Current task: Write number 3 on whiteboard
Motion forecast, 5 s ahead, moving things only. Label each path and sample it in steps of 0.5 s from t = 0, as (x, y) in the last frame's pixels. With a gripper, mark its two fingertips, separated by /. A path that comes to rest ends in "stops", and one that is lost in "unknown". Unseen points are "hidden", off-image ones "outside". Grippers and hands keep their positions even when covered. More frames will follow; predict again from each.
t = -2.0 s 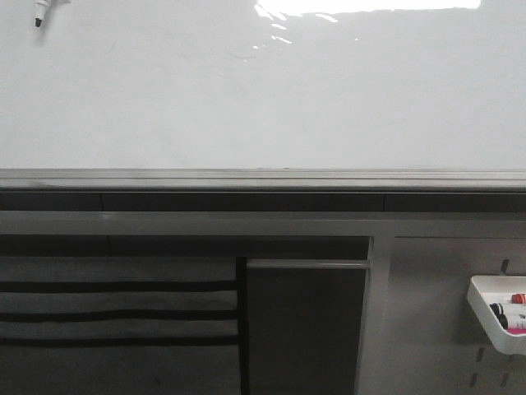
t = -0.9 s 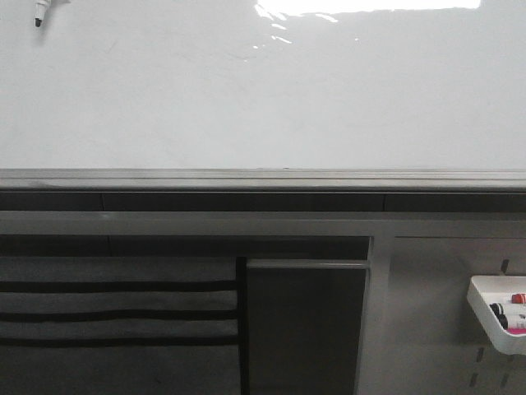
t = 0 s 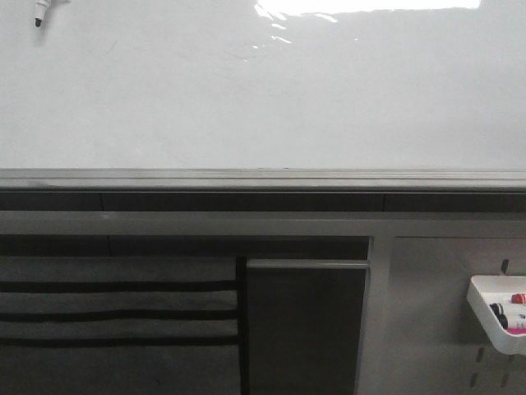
black marker with taped red magnet: (42, 10) (42, 10) (42, 10) (42, 10) (42, 10) (41, 9) (39, 9) (37, 8) (29, 9) (54, 5) (77, 2)
left gripper: outside outside outside outside outside outside outside (60, 6)/(44, 0) (51, 14)/(39, 2) (77, 18)/(85, 2) (101, 20)/(121, 4)

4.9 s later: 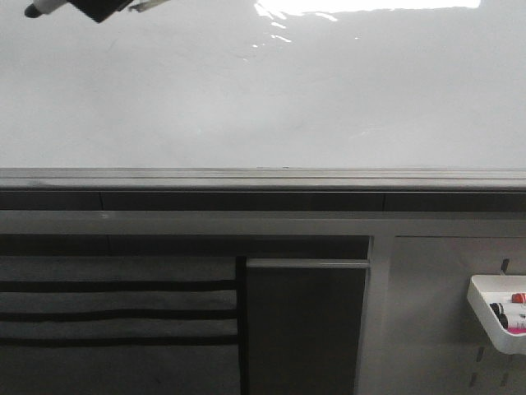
black marker with taped red magnet: (76, 2) (81, 2) (76, 2) (90, 2) hidden (355, 2) (329, 21) (355, 30) (337, 66) (330, 109) (276, 24)
left gripper: (100, 21)/(120, 4) (105, 18)/(125, 3) (99, 21)/(122, 6) (108, 8)/(118, 0) outside outside outside outside outside outside outside
right gripper: outside outside outside outside outside outside (325, 14)/(346, 21) (355, 19)/(376, 25) (340, 59)/(362, 63) (330, 104)/(352, 108) (317, 12)/(335, 3)

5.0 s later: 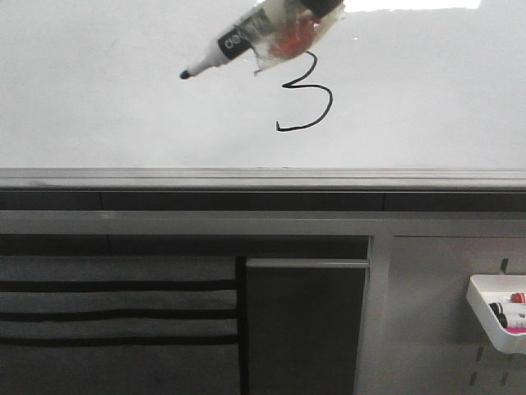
black marker with taped red magnet: (275, 24) (268, 26) (261, 29) (191, 29) (121, 29) (65, 35) (67, 40) stops
left gripper: outside outside (219, 88)/(226, 47) (166, 78)/(175, 35) (114, 69)/(123, 24) (75, 68)/(86, 22) (85, 77)/(92, 33) outside outside outside outside

